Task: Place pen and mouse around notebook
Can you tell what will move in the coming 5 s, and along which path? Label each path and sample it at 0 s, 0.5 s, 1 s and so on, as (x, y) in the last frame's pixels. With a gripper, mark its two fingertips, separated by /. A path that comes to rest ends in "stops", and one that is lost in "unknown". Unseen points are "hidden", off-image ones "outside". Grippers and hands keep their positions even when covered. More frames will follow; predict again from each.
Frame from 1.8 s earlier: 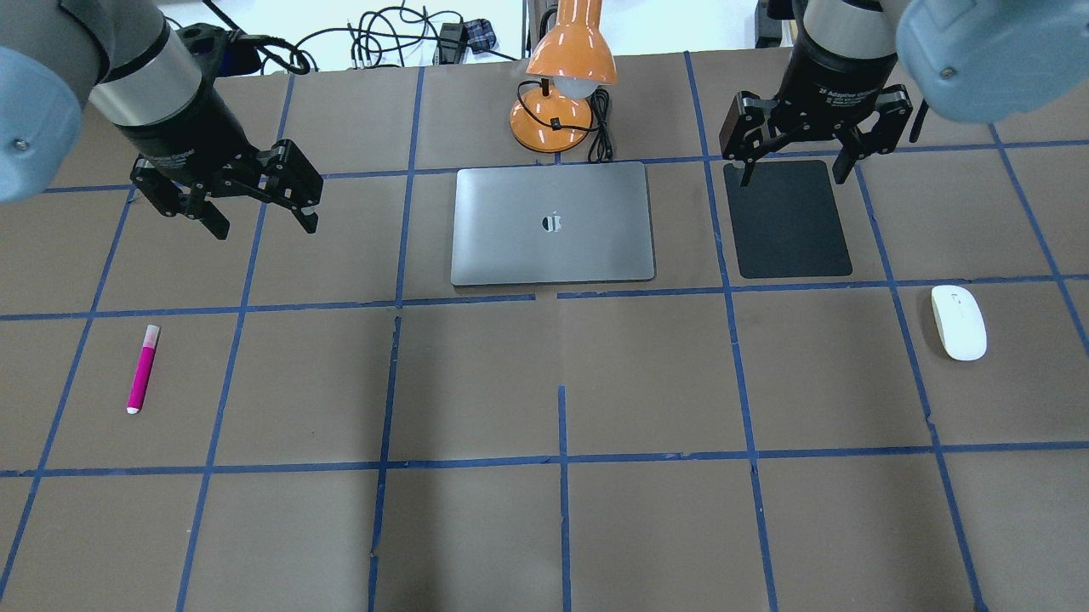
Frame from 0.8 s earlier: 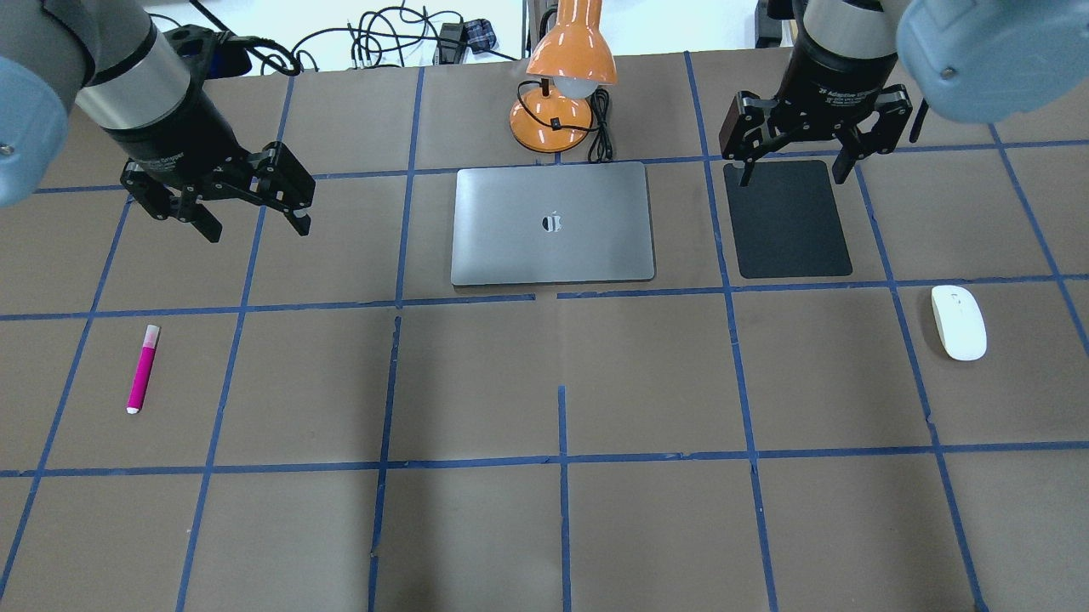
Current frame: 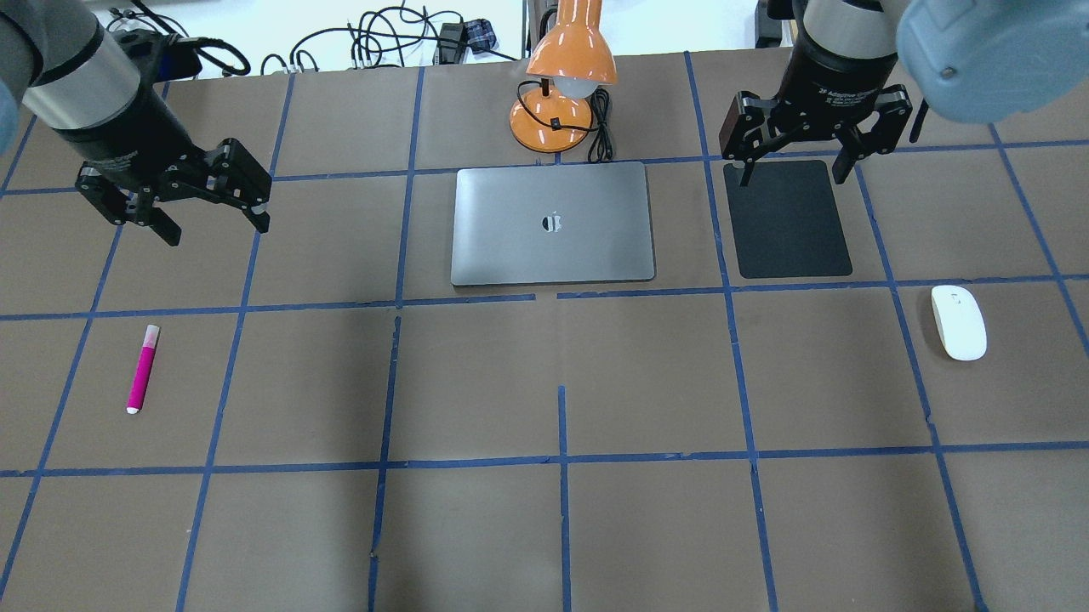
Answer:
white computer mouse: (958, 321) (958, 321) (958, 321) (958, 321) (958, 321) (958, 321) (958, 321) (958, 321) (959, 328) (964, 313) (944, 275)
robot's left gripper: (185, 240)/(266, 228) (114, 249)/(193, 231) (42, 263)/(116, 250) (32, 312)/(100, 303) (62, 342)/(124, 339) (88, 356)/(148, 352) (104, 367)/(164, 358) (116, 374)/(171, 365) (123, 368)/(165, 364) (128, 366)/(162, 363) (140, 363)/(150, 362)
robot's right gripper: (744, 179)/(832, 177) (744, 179)/(831, 177) (744, 181)/(831, 179) (788, 209)/(869, 210) (885, 268)/(957, 269) (912, 287)/(979, 286) (922, 305)/(989, 301) (917, 317)/(982, 312) (935, 323)/(977, 320) (944, 314)/(986, 311) (914, 254)/(956, 249)

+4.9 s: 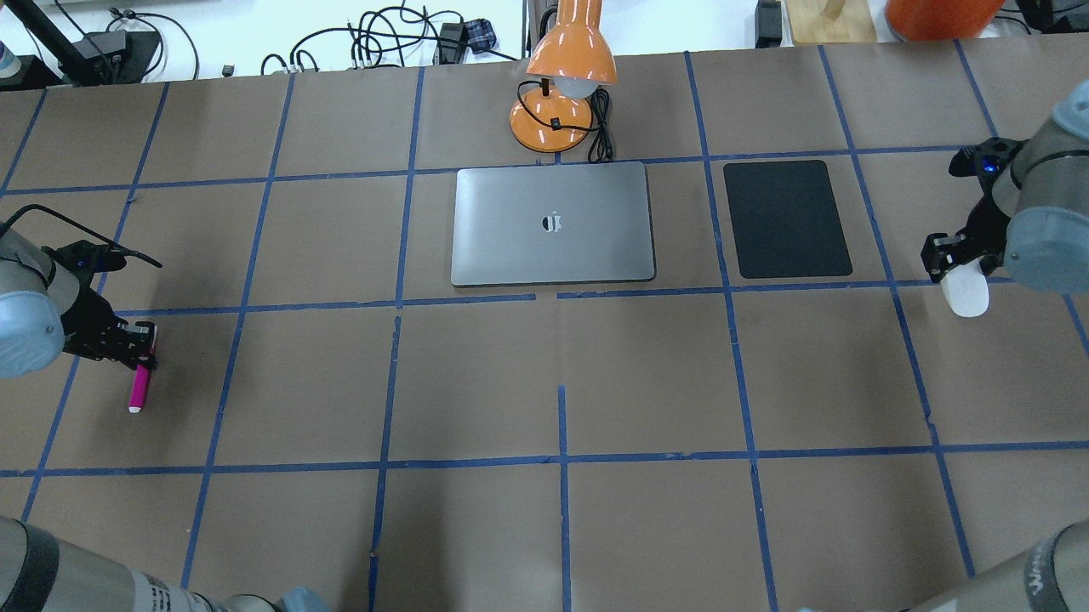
pink pen: (145, 369) (190, 324) (236, 279) (298, 252) (397, 269) (496, 287) (555, 314) (571, 330) (571, 336) stops
white computer mouse: (961, 280) (894, 260) (826, 240) (778, 226) stops
robot's left gripper: (140, 365)/(151, 364) (136, 327)/(147, 326) (177, 263)/(188, 260) (309, 247)/(319, 241) (423, 255)/(431, 247) (504, 283)/(509, 274) (550, 321)/(554, 311) (565, 336)/(569, 327) (566, 343)/(569, 334) (556, 347)/(563, 326) (517, 322)/(541, 272)
robot's right gripper: (935, 274)/(977, 270) (812, 213)/(851, 209) (761, 218)/(799, 215) (751, 209)/(810, 204) (769, 154)/(836, 149) (793, 155)/(882, 147) (773, 180)/(863, 172) (739, 165)/(827, 156) (749, 160)/(837, 149) (758, 158)/(847, 149) (762, 155)/(851, 147)

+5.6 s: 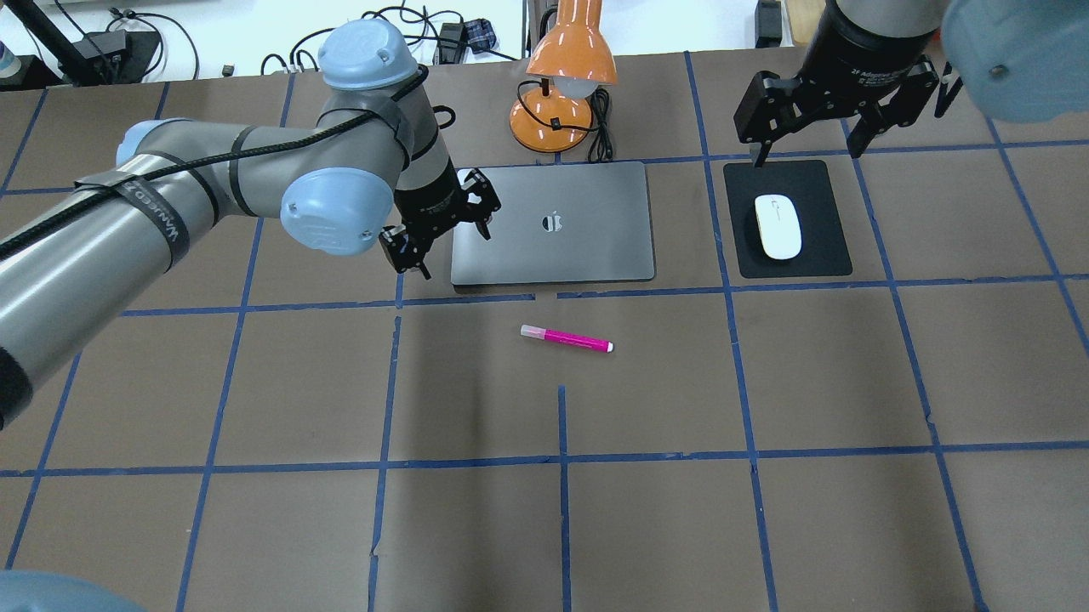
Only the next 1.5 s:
robot's left gripper: (430, 274)/(483, 238) (337, 238)/(405, 219) (267, 212)/(342, 206) (237, 215)/(316, 215)

